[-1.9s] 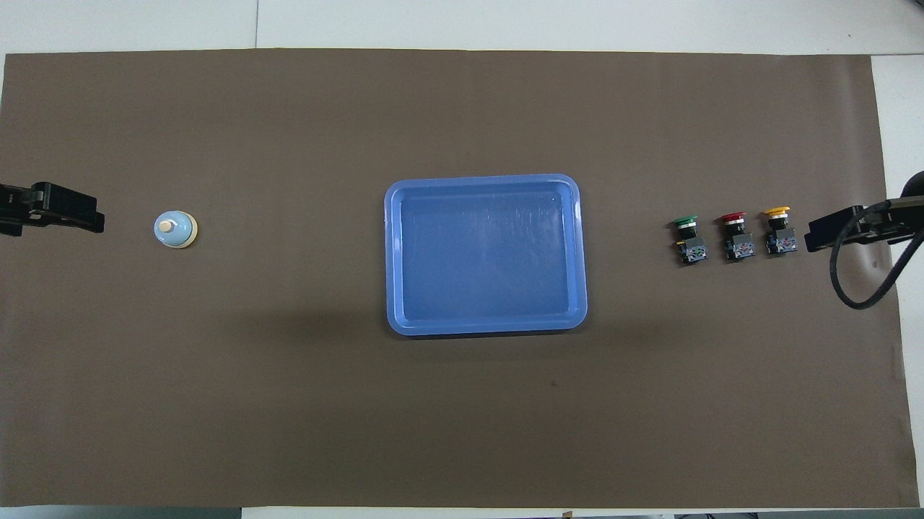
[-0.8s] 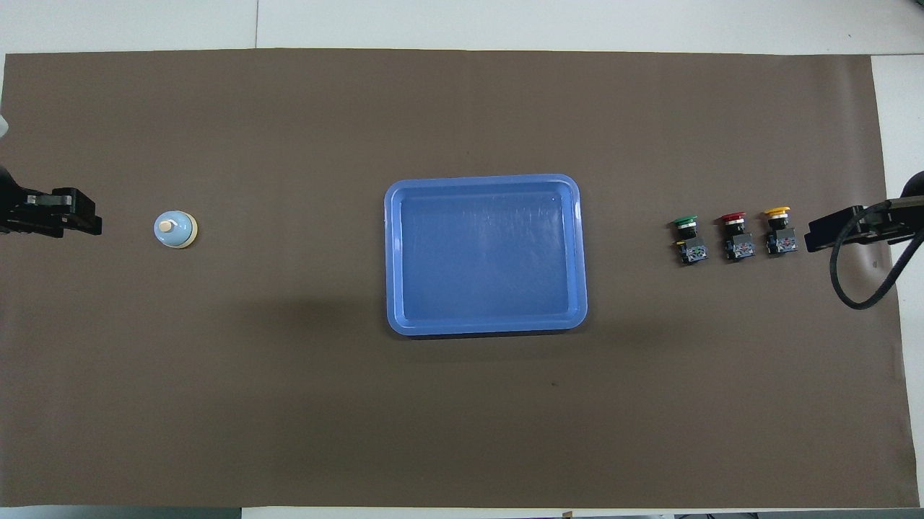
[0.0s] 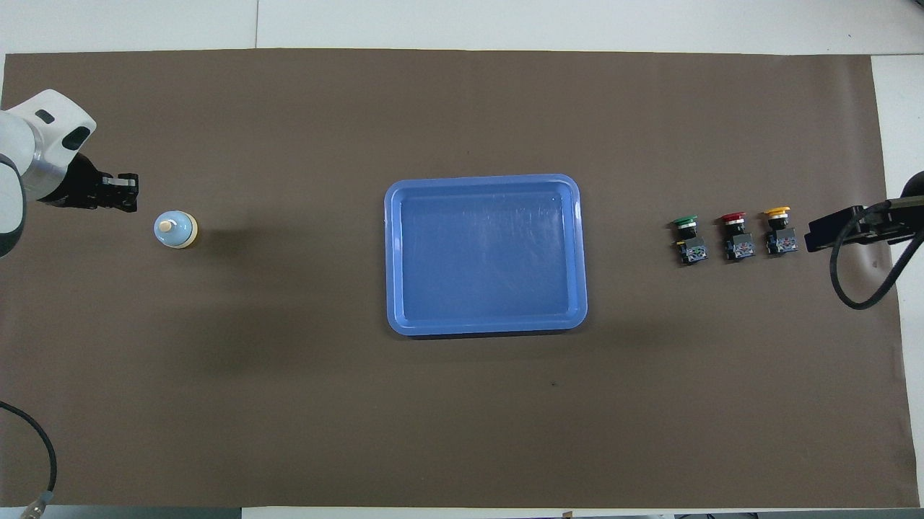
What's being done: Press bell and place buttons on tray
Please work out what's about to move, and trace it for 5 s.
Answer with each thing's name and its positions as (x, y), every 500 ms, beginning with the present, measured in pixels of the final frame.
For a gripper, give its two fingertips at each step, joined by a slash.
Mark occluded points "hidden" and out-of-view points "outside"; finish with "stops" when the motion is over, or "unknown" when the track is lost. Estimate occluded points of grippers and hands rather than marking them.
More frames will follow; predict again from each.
robot's left gripper: (135, 200)/(134, 200) (156, 212)/(156, 212) (161, 218)/(161, 218) (121, 213)/(121, 213) (100, 238)/(60, 243) (83, 253)/(10, 261) (96, 259)/(23, 266) (92, 255)/(20, 262) (97, 241)/(23, 247) (108, 235)/(34, 239) (108, 235)/(34, 239)
robot's right gripper: (891, 234)/(814, 241) (891, 234)/(814, 241) (891, 234)/(814, 241) (891, 234)/(814, 241) (891, 234)/(814, 241) (891, 234)/(814, 241) (891, 234)/(814, 241) (898, 216)/(823, 230) (883, 219)/(817, 228) (836, 219)/(781, 227) (826, 226)/(774, 232)

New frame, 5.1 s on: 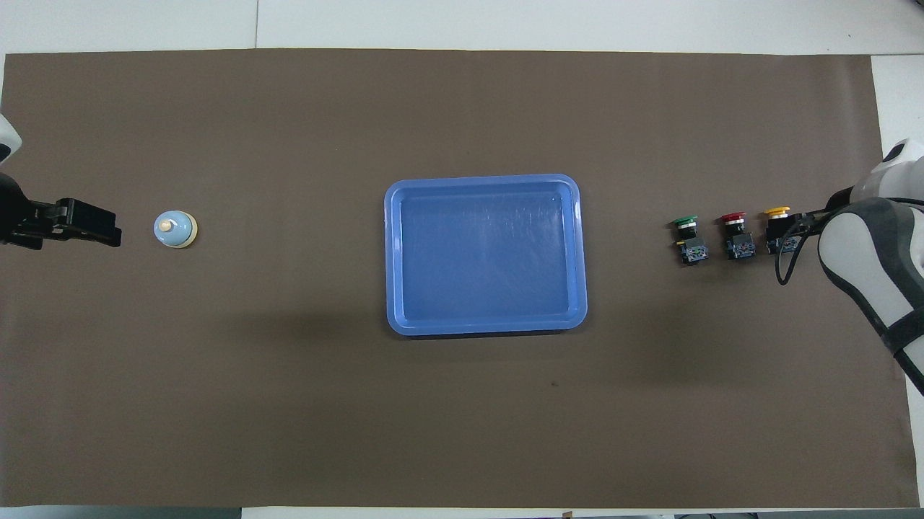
yellow push button: (780, 231) (780, 231) (782, 230) (779, 225) (736, 200) (632, 200) hidden hidden (541, 255) stops
robot's right gripper: (825, 226)/(773, 232) (820, 228)/(770, 233) (808, 231)/(777, 234) (799, 229)/(777, 232) (758, 206)/(734, 208) (617, 224)/(592, 221) (561, 245)/(538, 240) (557, 261)/(528, 254) (621, 236)/(567, 227) (747, 215)/(692, 213) (782, 225)/(729, 227)

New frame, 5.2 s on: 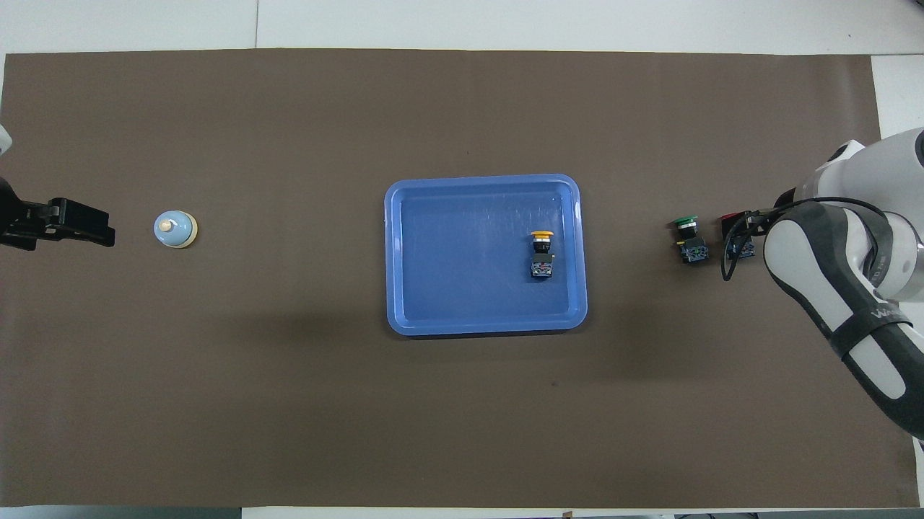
red push button: (738, 236) (737, 236) (734, 233) (691, 220) (576, 225) hidden hidden (494, 255) stops
robot's right gripper: (781, 229)/(729, 232) (771, 239)/(721, 242) (756, 245)/(725, 247) (720, 224)/(696, 225) (566, 249)/(541, 245) (507, 260)/(485, 255) (517, 269)/(479, 260) (596, 236)/(542, 228) (718, 218)/(667, 220) (710, 238)/(662, 245) (693, 243)/(673, 246)

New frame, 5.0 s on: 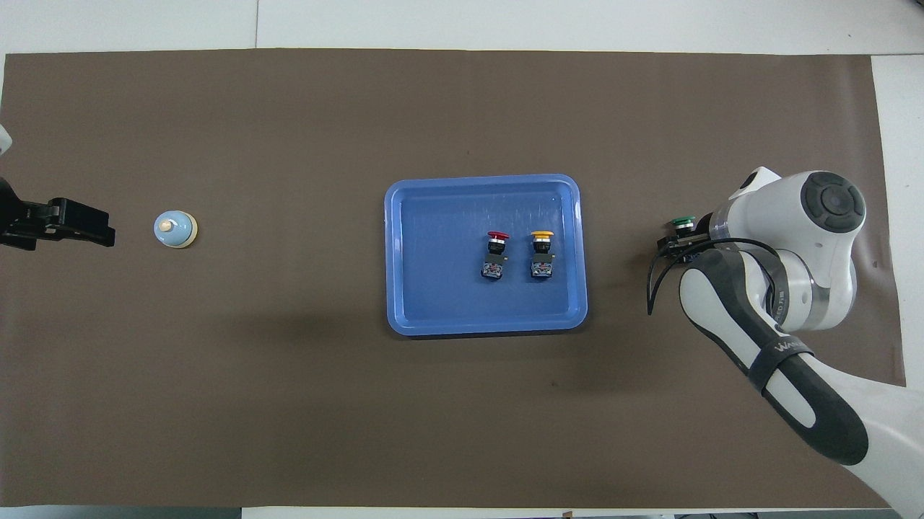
green push button: (687, 241) (646, 226) (575, 225) hidden hidden hidden (455, 262) stops
robot's left gripper: (102, 235)/(28, 240) (102, 235)/(28, 240) (102, 235)/(28, 240) (102, 235)/(28, 240) (102, 235)/(28, 240) (102, 235)/(28, 240) (102, 235)/(28, 240) (102, 235)/(28, 240) (102, 235)/(28, 240) (92, 220)/(43, 228) (122, 211)/(122, 211)
robot's right gripper: (693, 243)/(673, 246) (657, 233)/(634, 235) (560, 235)/(536, 231) (463, 256)/(441, 251) (468, 268)/(439, 261) (509, 241)/(456, 228) (663, 185)/(596, 177) (817, 197)/(740, 196) (836, 213)/(762, 214) (843, 215)/(769, 214) (848, 216)/(774, 215)

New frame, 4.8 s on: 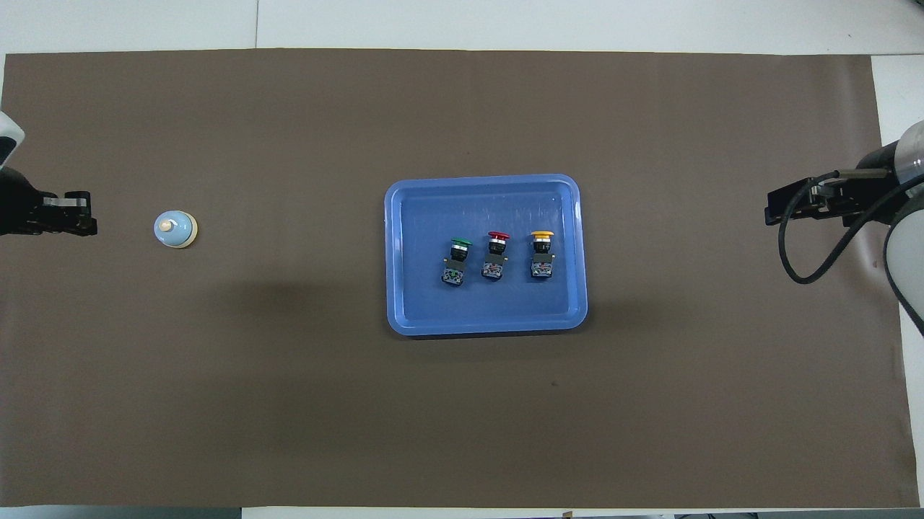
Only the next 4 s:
robot's left gripper: (88, 224)/(78, 226) (147, 208)/(147, 208) (161, 218)/(160, 218) (144, 219)/(128, 222) (105, 244)/(34, 252) (105, 255)/(34, 264) (109, 250)/(37, 257) (105, 247)/(32, 254) (98, 245)/(23, 251)

